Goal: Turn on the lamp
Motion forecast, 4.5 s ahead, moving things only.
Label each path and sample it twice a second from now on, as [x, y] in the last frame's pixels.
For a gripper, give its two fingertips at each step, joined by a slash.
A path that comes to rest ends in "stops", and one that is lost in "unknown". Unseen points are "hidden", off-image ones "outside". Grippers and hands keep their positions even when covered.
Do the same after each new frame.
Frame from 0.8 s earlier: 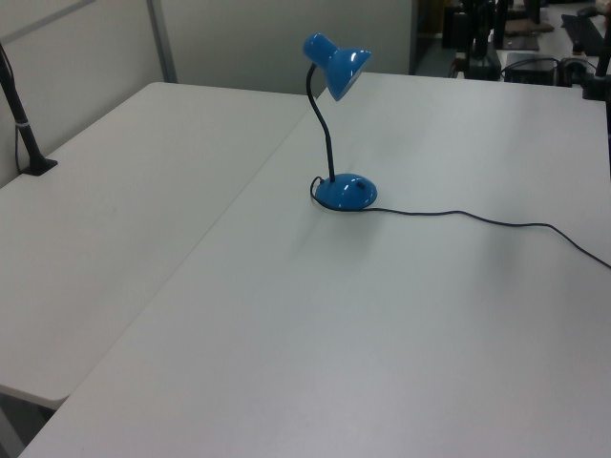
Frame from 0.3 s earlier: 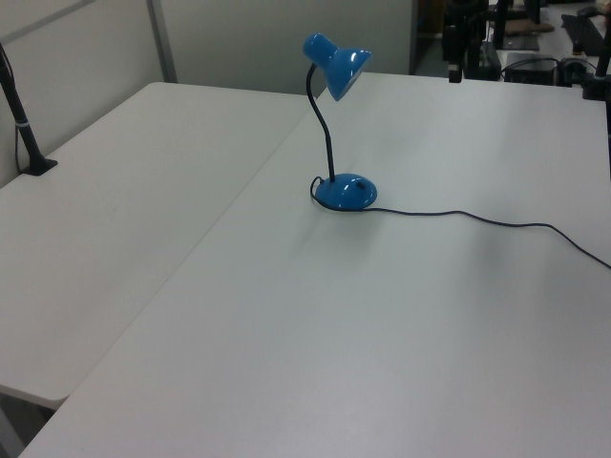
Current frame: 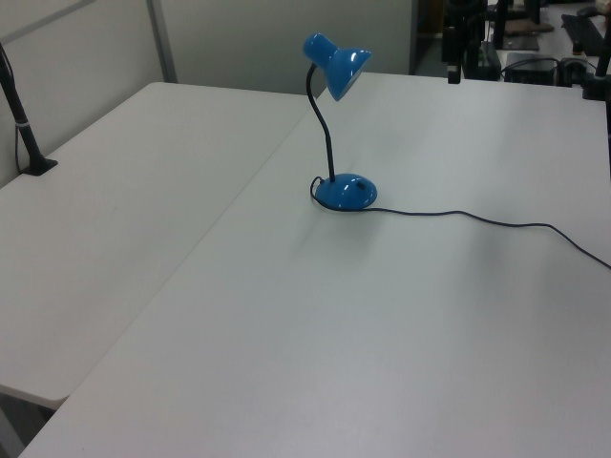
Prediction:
gripper: [472, 68]/[455, 83] [468, 67]/[456, 81] [434, 94]/[433, 95] [387, 135]/[387, 135] [366, 164]/[365, 164] [364, 172]/[364, 173] [357, 181]/[357, 181] [351, 184]/[351, 184] [362, 170]/[362, 170] [439, 128]/[438, 129]

